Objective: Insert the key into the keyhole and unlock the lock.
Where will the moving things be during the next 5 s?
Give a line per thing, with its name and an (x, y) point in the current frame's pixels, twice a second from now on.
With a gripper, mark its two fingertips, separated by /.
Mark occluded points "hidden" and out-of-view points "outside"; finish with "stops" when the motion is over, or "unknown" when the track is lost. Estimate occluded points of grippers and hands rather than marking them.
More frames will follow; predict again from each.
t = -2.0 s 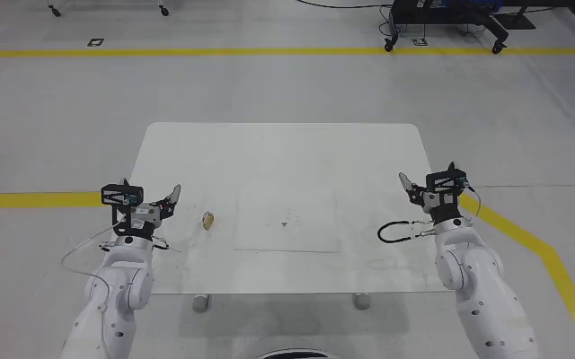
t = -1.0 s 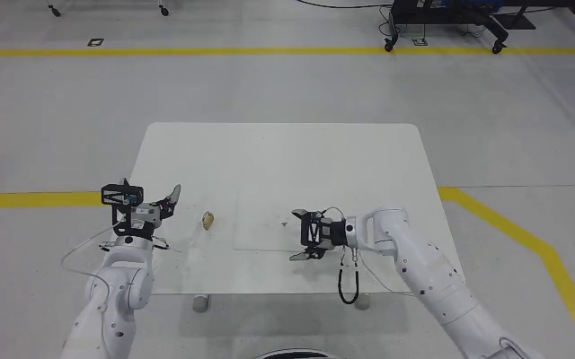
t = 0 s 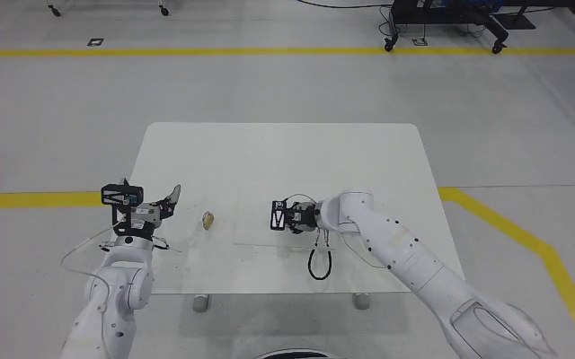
small silver key: hidden (286, 209) (302, 191) (292, 187) (281, 182) (276, 182) (271, 181) (269, 182) (268, 184) (266, 187) (277, 175)
robot's left gripper: (126, 181)/(185, 187) (126, 181)/(185, 187) (125, 181)/(185, 187) (204, 175)/(231, 198) (250, 177)/(251, 186) (271, 181)/(274, 187) (272, 181)/(272, 182) (266, 179)/(266, 179) (268, 183)/(268, 183) (265, 182)/(266, 182) (215, 172)/(236, 195)
robot's right gripper: (280, 220)/(280, 219) (283, 211)/(283, 210) (304, 190)/(304, 190) (293, 181)/(293, 181) (284, 175)/(284, 175) (274, 177)/(274, 177) (271, 177)/(271, 177) (274, 183)/(272, 178) (270, 186)/(270, 184) (267, 193)/(267, 193) (282, 176)/(282, 176)

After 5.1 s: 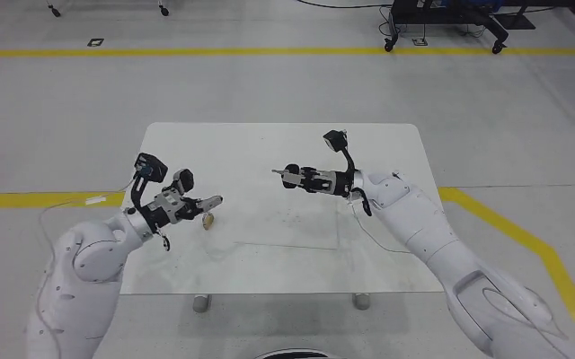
small silver key: (279, 171) (279, 171) (279, 171) (279, 168) (278, 164) (277, 161) (268, 141) (274, 138) (277, 155) (277, 172) (275, 177)
brass padlock: (208, 220) (208, 220) (208, 220) (210, 207) (212, 194) (215, 180) (233, 184) (230, 183) (240, 184) (241, 186) (243, 187)
robot's left gripper: (192, 175)/(223, 202) (180, 198)/(219, 230) (197, 210)/(213, 224) (208, 218)/(208, 218) (208, 183)/(208, 183) (208, 174)/(208, 174) (229, 177)/(229, 176) (228, 175)/(228, 175) (235, 175)/(235, 174) (238, 180)/(238, 179) (241, 182)/(240, 181)
robot's right gripper: (282, 176)/(282, 176) (282, 176)/(282, 176) (282, 176)/(282, 176) (282, 176)/(282, 176) (282, 176)/(282, 176) (279, 166)/(279, 166) (270, 146)/(270, 146) (276, 144)/(276, 144) (280, 159)/(280, 159) (280, 178)/(280, 177) (279, 182)/(279, 181)

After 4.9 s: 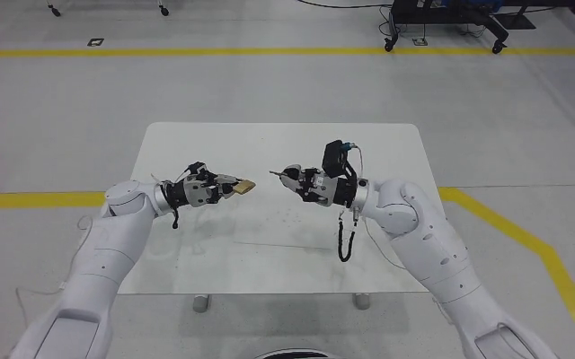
small silver key: (276, 173) (272, 193) (266, 200) (263, 202) (262, 204) (260, 205) (260, 206) (262, 209) (276, 210) (280, 198) (258, 206)
brass padlock: (241, 185) (252, 196) (251, 195) (251, 196) (250, 197) (249, 198) (249, 199) (250, 201) (251, 201) (250, 207) (246, 210)
robot's left gripper: (239, 181)/(238, 180) (249, 192)/(249, 191) (249, 190)/(249, 189) (248, 192)/(248, 191) (249, 192)/(249, 192) (249, 194)/(249, 193) (248, 197)/(248, 196) (250, 199)/(250, 199) (251, 197)/(251, 196) (252, 207)/(252, 206) (250, 207)/(250, 206)
robot's right gripper: (280, 178)/(280, 177) (275, 195)/(275, 195) (271, 203)/(271, 203) (269, 205)/(269, 205) (268, 202)/(268, 202) (267, 206)/(267, 205) (265, 206)/(265, 205) (262, 210)/(262, 210) (284, 208)/(285, 208) (279, 198)/(280, 197) (263, 207)/(263, 206)

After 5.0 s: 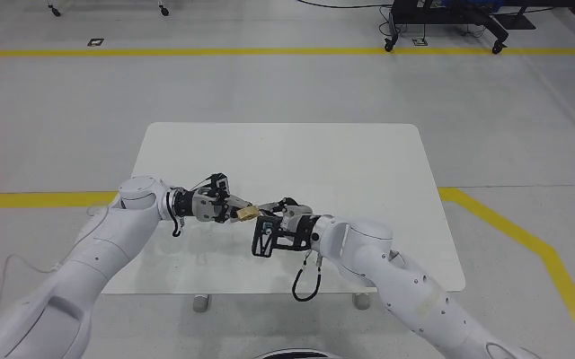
small silver key: (257, 206) (265, 210) (261, 221) (261, 217) stops
brass padlock: (246, 210) (236, 202) (241, 195) (251, 189) (255, 199) (256, 202) (257, 204) stops
robot's left gripper: (250, 207)/(250, 206) (247, 202)/(247, 202) (253, 184)/(253, 184) (259, 185)/(259, 185) (265, 197)/(265, 196) (265, 202)/(265, 201) (265, 202)/(265, 202) stops

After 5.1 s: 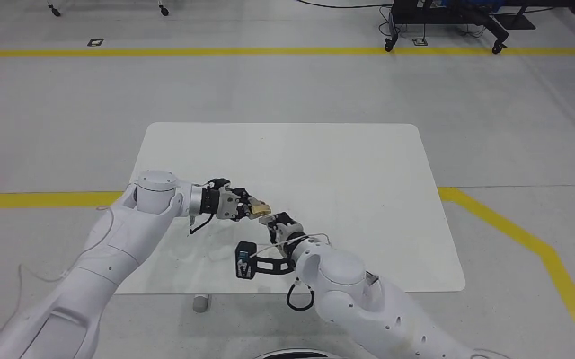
small silver key: (263, 216) (263, 215) (262, 215) (261, 202) (259, 192) (258, 197) (256, 192) (255, 188) (263, 195) stops
brass padlock: (259, 208) (259, 210) (258, 209) (256, 196) (254, 182) (255, 186) (253, 182) (251, 178) (258, 185) stops
robot's left gripper: (266, 207)/(266, 206) (266, 208)/(266, 208) (265, 207)/(265, 206) (264, 196)/(264, 195) (260, 177)/(260, 177) (260, 175)/(260, 175) (262, 178)/(262, 178) (253, 169)/(253, 169) (262, 177)/(262, 177) stops
robot's right gripper: (267, 217)/(267, 216) (266, 215)/(266, 215) (263, 227)/(265, 199) (262, 236)/(267, 197) (271, 215)/(271, 214) (260, 216)/(260, 216) (258, 207)/(259, 205) (263, 221)/(271, 195) (261, 208)/(268, 190) (263, 202)/(266, 193) (262, 196)/(262, 196)

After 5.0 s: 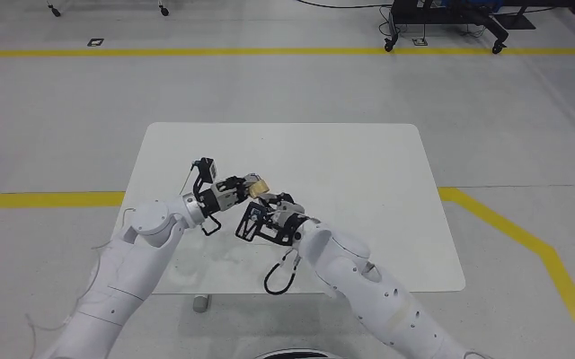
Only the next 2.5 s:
small silver key: (262, 196) (264, 195) (260, 197) (258, 206) (271, 227) (270, 224)
brass padlock: (257, 186) (256, 185) (252, 186) (252, 194) (267, 218) (267, 215)
robot's left gripper: (263, 179)/(263, 179) (259, 175)/(259, 175) (255, 172)/(254, 172) (259, 186)/(259, 185) (264, 210)/(270, 208) (223, 182)/(225, 162)
robot's right gripper: (262, 196)/(262, 196) (263, 194)/(264, 193) (268, 194)/(268, 194) (291, 202)/(321, 168) (310, 210)/(352, 168) (310, 210)/(352, 168)

